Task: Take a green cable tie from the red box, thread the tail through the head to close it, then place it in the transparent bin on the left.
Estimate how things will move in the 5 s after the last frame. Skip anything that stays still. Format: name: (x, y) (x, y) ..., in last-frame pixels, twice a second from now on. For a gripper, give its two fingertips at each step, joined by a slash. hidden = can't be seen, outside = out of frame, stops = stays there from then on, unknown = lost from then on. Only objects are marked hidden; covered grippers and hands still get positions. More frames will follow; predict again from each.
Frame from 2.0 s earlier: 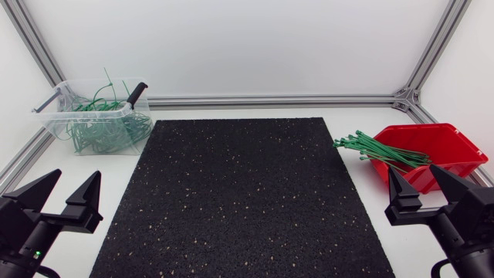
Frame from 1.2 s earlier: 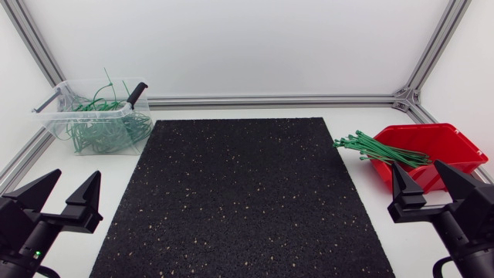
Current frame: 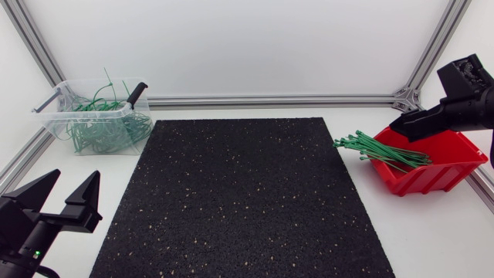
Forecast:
right gripper: (390, 126)/(426, 110) (383, 162)/(401, 137) (376, 177)/(388, 150) (364, 171)/(371, 155) (364, 170)/(369, 156) (366, 169)/(370, 157) (372, 167)/(376, 158) (370, 170)/(376, 156) (366, 171)/(372, 157) (363, 171)/(369, 158) (363, 168)/(367, 161)

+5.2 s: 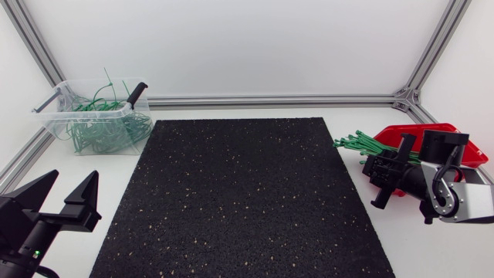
green cable tie: (394, 161) (396, 158) (407, 154) (411, 149) (389, 157) (365, 166) (333, 184) (304, 202) (282, 209) (268, 205) (260, 202)
left gripper: (57, 171)/(96, 171) (57, 171)/(96, 171) (57, 171)/(96, 171) (58, 171)/(97, 171) (78, 161)/(113, 163) (105, 153)/(135, 158) (159, 151)/(182, 168) (200, 155)/(217, 178) (219, 157)/(233, 181) (229, 150)/(239, 171) (235, 142)/(245, 160)
right gripper: (364, 166)/(366, 162) (367, 158)/(368, 155) (392, 141)/(393, 138) (410, 119)/(411, 117) (390, 116)/(390, 114) (366, 117)/(366, 114) (329, 133)/(329, 130) (296, 150)/(296, 147) (275, 154)/(275, 151) (264, 146)/(264, 142) (258, 137)/(258, 134)

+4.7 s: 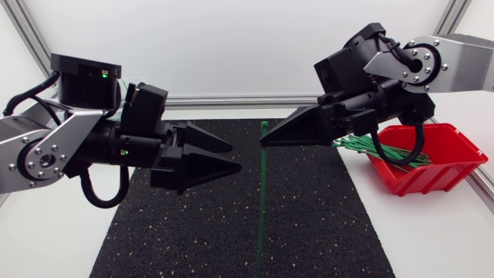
green cable tie: (262, 204) (258, 201) (257, 196) (254, 170) (253, 170) (251, 170) (250, 170) (248, 170) (243, 168) (236, 165) (229, 162)
left gripper: (232, 148)/(242, 167) (236, 140)/(245, 158) (236, 137)/(246, 153) (232, 131)/(250, 145) (231, 128)/(253, 142) (231, 125)/(257, 140) (231, 120)/(258, 136) (232, 115)/(257, 130) (240, 120)/(256, 130) (245, 122)/(253, 128) (244, 126)/(247, 128)
right gripper: (260, 142)/(260, 139) (257, 137)/(257, 133) (256, 135)/(256, 131) (256, 116)/(256, 113) (254, 116)/(254, 113) (252, 115)/(253, 112) (250, 115)/(251, 111) (248, 115)/(249, 112) (248, 115)/(249, 112) (247, 115)/(249, 109) (247, 110)/(251, 103)

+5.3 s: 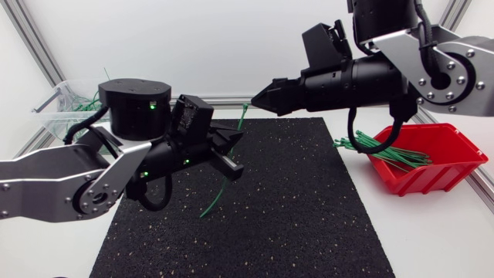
green cable tie: (229, 163) (231, 177) (226, 186) (225, 195) (226, 195) (227, 196) (227, 196) (228, 191) (236, 171) (244, 161) (248, 161)
left gripper: (242, 131)/(243, 134) (242, 147)/(243, 150) (244, 150)/(245, 154) (244, 156)/(244, 159) (245, 158)/(245, 161) (247, 160)/(247, 163) (248, 161)/(248, 164) (244, 157)/(245, 162) (241, 140)/(249, 152) (240, 130)/(255, 145) (240, 129)/(258, 144)
right gripper: (251, 103)/(253, 100) (265, 122)/(267, 117) (258, 138)/(262, 128) (250, 147)/(253, 136) (243, 151)/(246, 138) (238, 149)/(240, 139) (235, 145)/(236, 140) (235, 144)/(236, 141) (239, 133)/(240, 130) (243, 124)/(244, 121) (245, 120)/(245, 117)

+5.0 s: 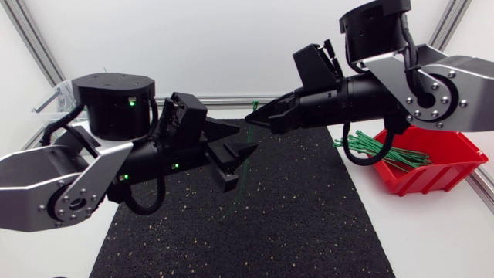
green cable tie: (248, 161) (247, 168) (244, 168) (242, 170) (230, 156) (232, 157) (235, 164) (237, 170) (239, 176) (240, 179) (240, 173)
left gripper: (240, 129)/(258, 144) (238, 124)/(252, 135) (244, 128)/(250, 134) (248, 131)/(249, 135) (239, 118)/(239, 122) (240, 107)/(241, 110) (243, 108)/(244, 111) (247, 111)/(247, 114) (249, 113)/(249, 116) (250, 117)/(250, 120) (250, 118)/(250, 121)
right gripper: (245, 120)/(245, 117) (242, 123)/(243, 120) (241, 124)/(241, 122) (239, 126)/(240, 122) (262, 116)/(264, 112) (270, 133)/(271, 123) (259, 141)/(262, 129) (245, 144)/(249, 133) (236, 144)/(242, 134) (238, 139)/(244, 130) (238, 138)/(241, 133)

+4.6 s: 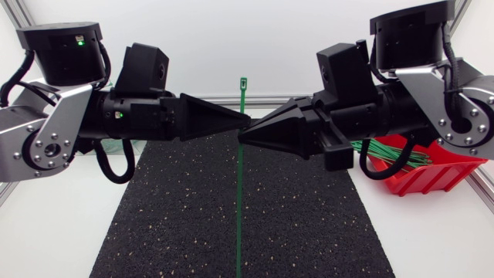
green cable tie: (240, 179) (240, 171) (239, 173) (239, 175) (239, 179) (240, 180) (240, 179) (238, 180) (237, 180) (230, 178) (220, 189)
left gripper: (250, 118)/(250, 121) (250, 117)/(250, 121) (246, 113)/(246, 117) (243, 109)/(243, 113) (243, 108)/(244, 112) (243, 108)/(243, 112) (243, 109)/(243, 112) (243, 109)/(243, 112) (243, 110)/(243, 113) (235, 100)/(235, 103) (231, 108)/(231, 111)
right gripper: (239, 138)/(245, 130) (238, 137)/(240, 134) (236, 141)/(239, 138) (235, 145)/(238, 142) (235, 148)/(237, 145) (236, 150)/(238, 147) (237, 149)/(240, 145) (237, 149)/(240, 144) (238, 148)/(241, 142) (254, 158)/(264, 135) (263, 180)/(272, 143)

